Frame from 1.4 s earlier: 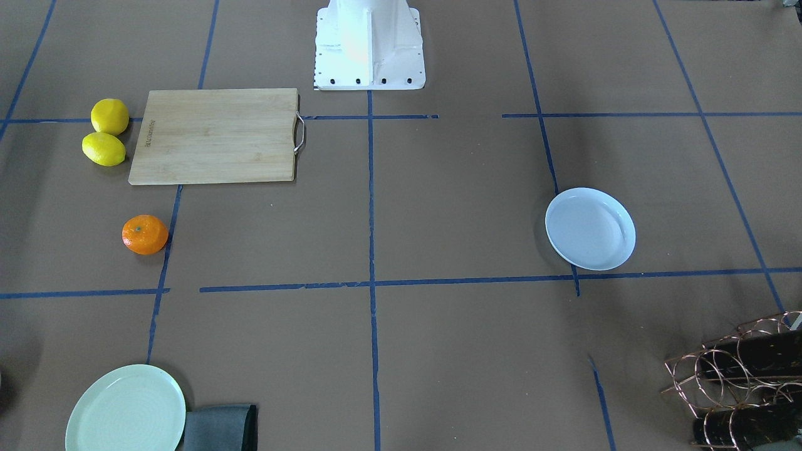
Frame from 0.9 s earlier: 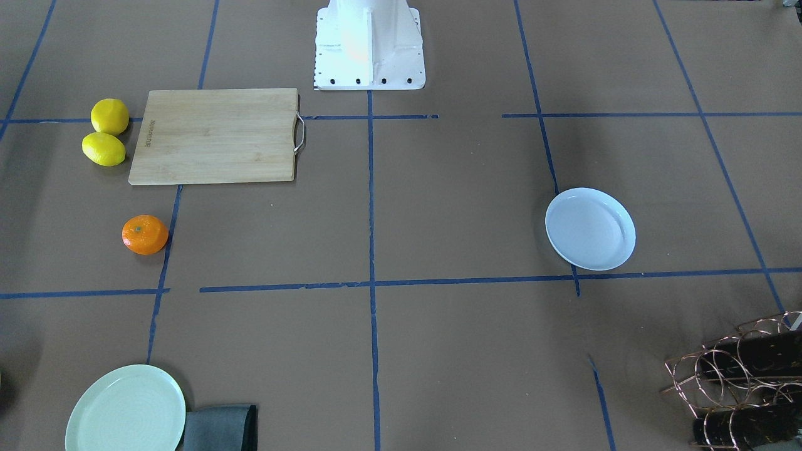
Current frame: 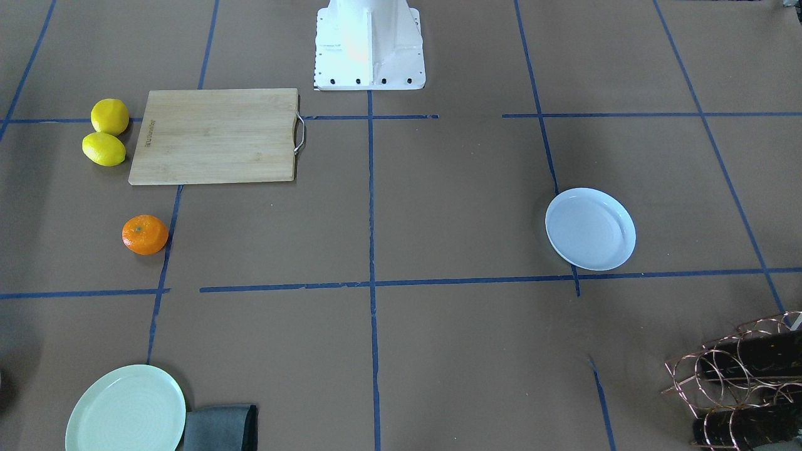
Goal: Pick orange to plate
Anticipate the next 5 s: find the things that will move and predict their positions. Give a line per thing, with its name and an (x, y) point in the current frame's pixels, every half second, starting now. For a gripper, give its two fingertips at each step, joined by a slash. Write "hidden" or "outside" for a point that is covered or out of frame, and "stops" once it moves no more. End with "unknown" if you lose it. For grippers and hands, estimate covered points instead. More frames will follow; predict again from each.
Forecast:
pale blue plate: (590, 228) (590, 228) (590, 228) (590, 228) (590, 228) (587, 227) (574, 228) (524, 234) (472, 238) (417, 239) (370, 241)
robot's left gripper: outside/(787, 189) (734, 206)/(693, 204) (669, 207)/(633, 210) (645, 217)/(613, 221) (638, 219)/(612, 222) (629, 221)/(615, 222) (622, 215)/(621, 215) (607, 214)/(606, 215) (479, 213)/(478, 213) (414, 220)/(414, 220) (417, 213)/(404, 219)
robot's right gripper: outside outside outside outside outside outside outside outside outside (7, 199)/outside (32, 201)/outside

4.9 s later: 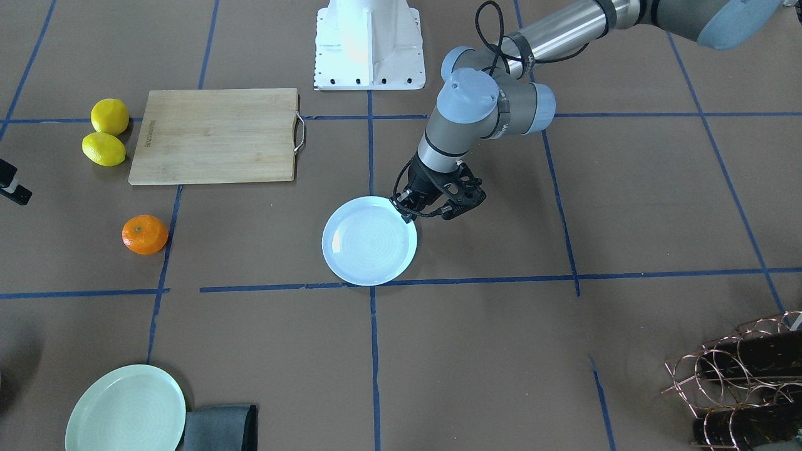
orange: (145, 234) (145, 234) (145, 234) (145, 234) (145, 234) (146, 235) (147, 235) (167, 234) (227, 225) (297, 223) (351, 230)
robot's left gripper: (415, 215)/(404, 219) (448, 204)/(413, 213) (499, 199)/(455, 205) (533, 208)/(489, 215) (540, 208)/(496, 216) (542, 208)/(499, 216) (543, 208)/(500, 216) (559, 205)/(513, 211) (625, 191)/(572, 190) (732, 190)/(674, 185) outside/(763, 187)
robot's right gripper: (28, 200)/outside (73, 210)/(21, 212) (128, 214)/(78, 218) (153, 220)/(105, 224) (166, 224)/(119, 228) (169, 232)/(123, 236) (171, 237)/(127, 241) (175, 235)/(138, 238) (256, 226)/(218, 227) (342, 220)/(305, 221) (375, 233)/(339, 233)

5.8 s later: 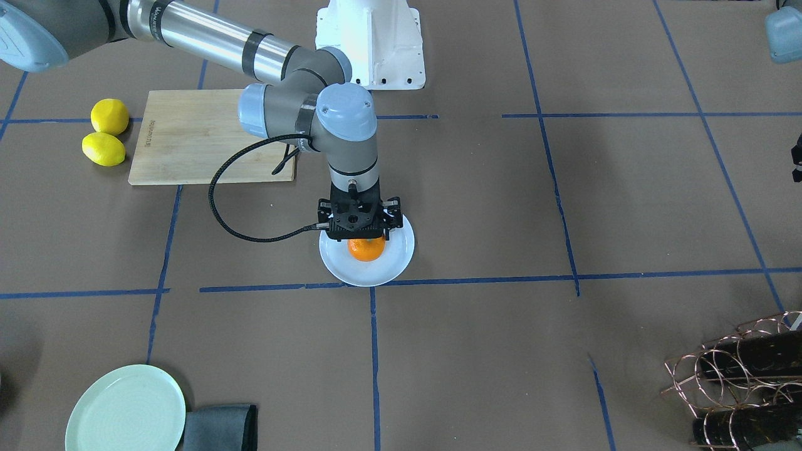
robot's left gripper: outside/(798, 178) outside outside outside outside stops
robot's right gripper: (387, 238)/(342, 239) (370, 221)/(321, 222) (219, 183)/(157, 187) (24, 173)/outside outside outside outside outside stops

